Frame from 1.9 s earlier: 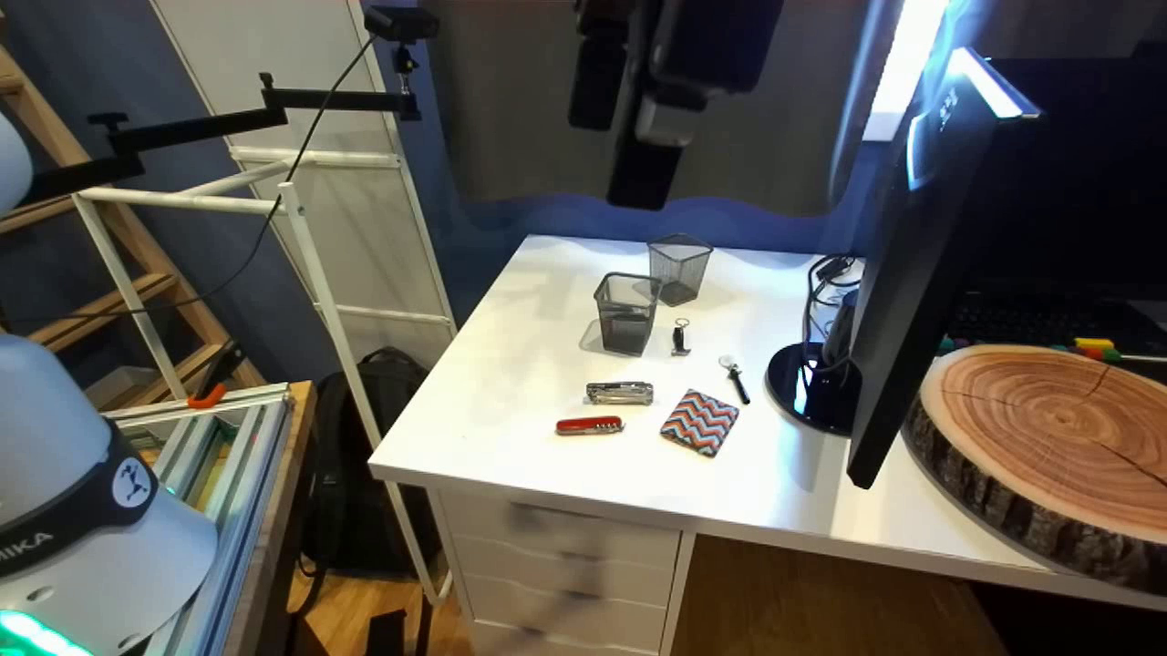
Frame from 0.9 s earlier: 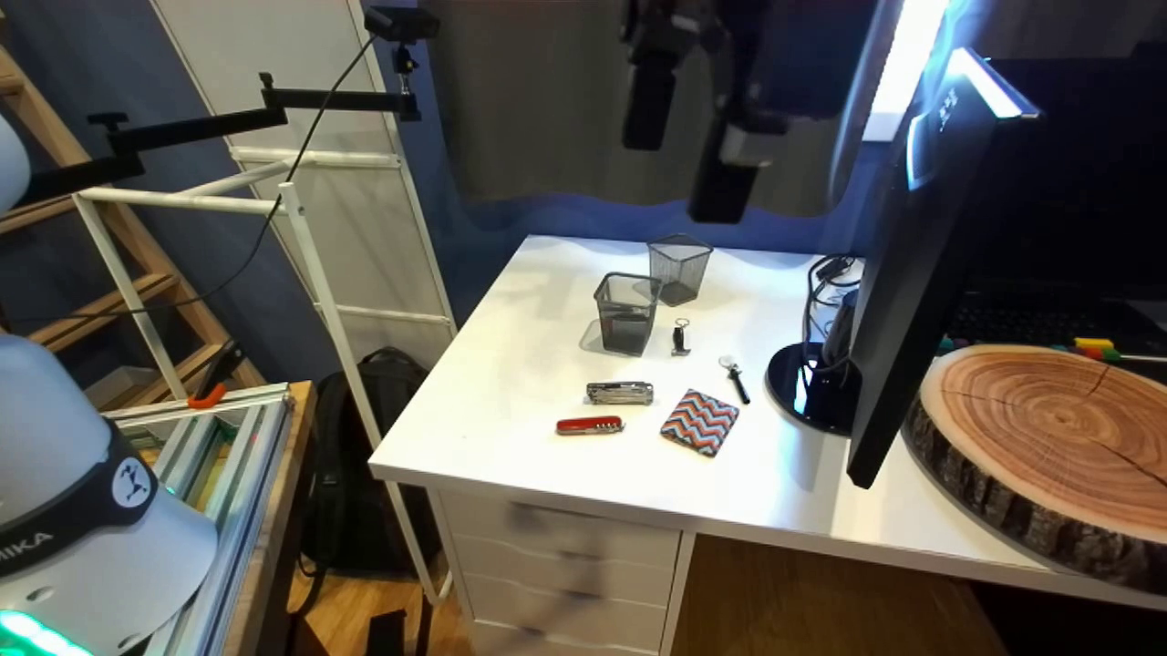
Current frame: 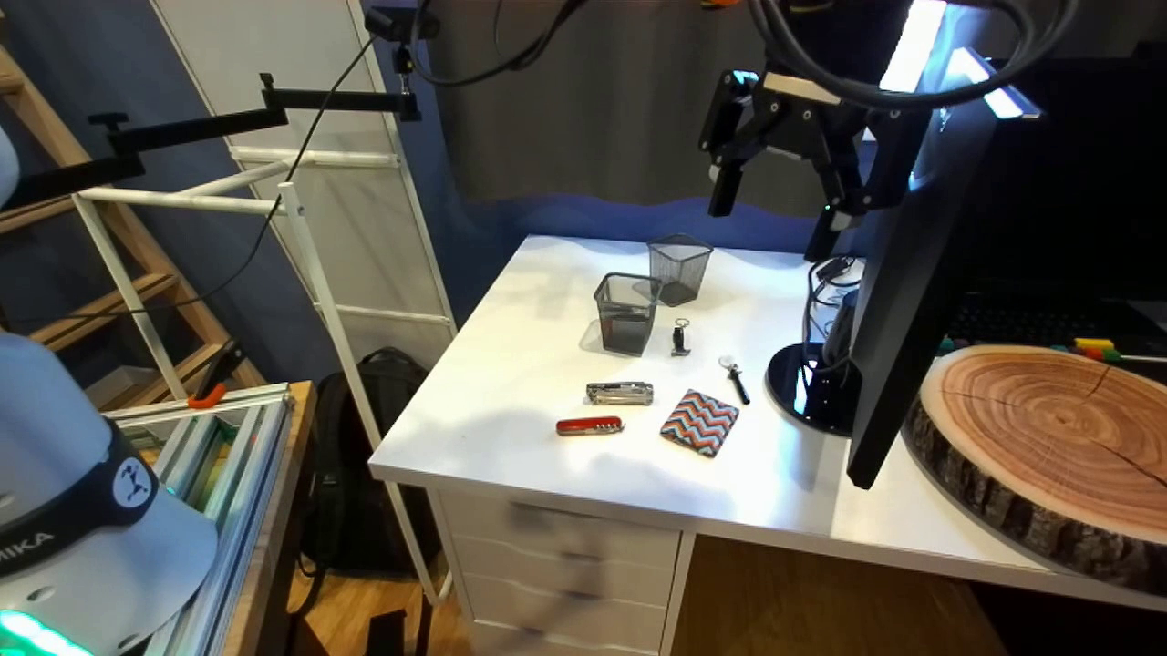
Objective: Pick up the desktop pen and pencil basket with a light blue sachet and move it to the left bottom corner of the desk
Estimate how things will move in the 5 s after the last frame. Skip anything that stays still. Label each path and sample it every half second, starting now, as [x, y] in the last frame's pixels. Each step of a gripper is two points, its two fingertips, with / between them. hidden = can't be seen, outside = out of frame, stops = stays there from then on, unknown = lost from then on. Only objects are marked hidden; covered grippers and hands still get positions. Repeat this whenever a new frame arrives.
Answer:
black mesh pen basket with light blue sachet: [625, 312] [625, 312] [625, 312] [625, 312] [625, 312] [625, 312] [625, 312] [625, 312] [625, 312] [629, 313] [598, 294]
gripper: [818, 261]/[727, 220] [786, 250]/[710, 223] [791, 249]/[718, 227] [772, 261]/[705, 239] [768, 257]/[703, 236] [681, 237]/[629, 230] [701, 265]/[643, 257] [697, 282]/[639, 273] [674, 299]/[646, 295] [663, 303]/[660, 302] [635, 277]/[631, 276]

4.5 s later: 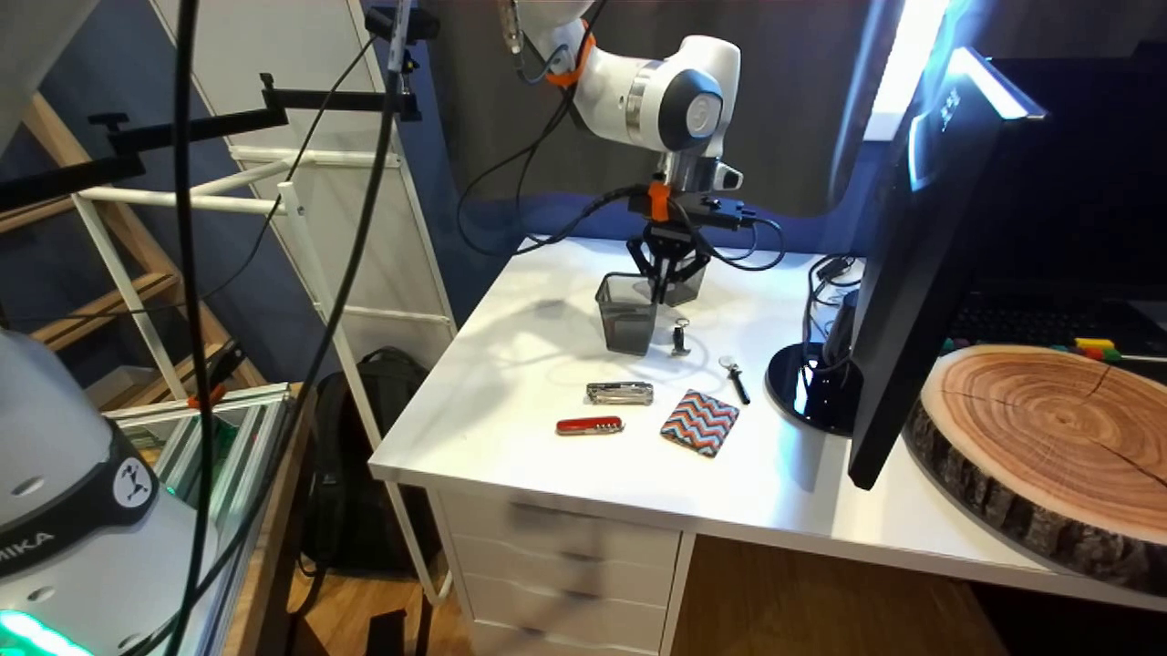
black mesh pen basket with light blue sachet: [629, 313] [596, 292] [573, 286] [550, 294] [502, 305] [501, 322] [474, 371] [463, 383] [467, 387] [475, 384] [485, 379]
gripper: [663, 303]/[659, 302] [632, 276]/[628, 275] [615, 272]/[611, 271] [581, 273]/[577, 273] [531, 273]/[528, 274] [530, 289]/[527, 289] [495, 345]/[492, 346] [486, 346]/[484, 347] [488, 349]/[486, 351] [492, 345]/[490, 346] [501, 342]/[500, 343]

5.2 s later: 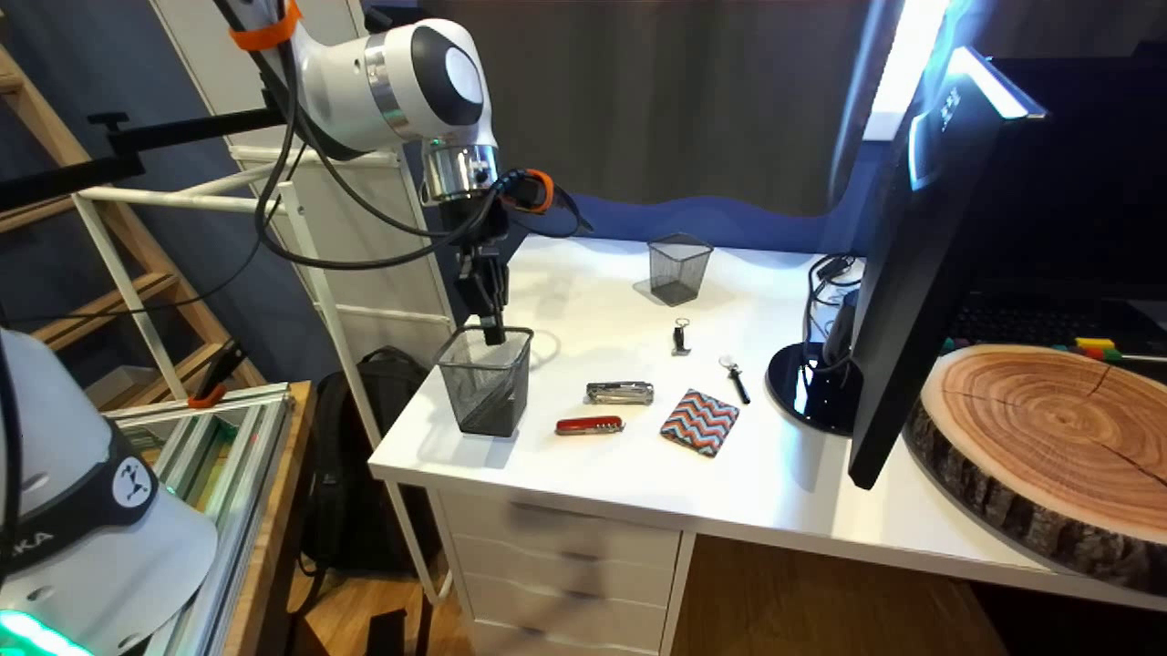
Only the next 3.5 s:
black mesh pen basket with light blue sachet: [487, 379] [473, 376] [471, 377] [465, 379] [454, 385] [448, 395] [447, 405] [447, 405]
gripper: [501, 342]/[500, 343] [492, 342]/[490, 343] [488, 342]/[486, 344] [483, 345]/[481, 347] [472, 351]/[470, 352] [467, 358]/[465, 359] [472, 353]/[457, 362] [492, 335]/[456, 349]

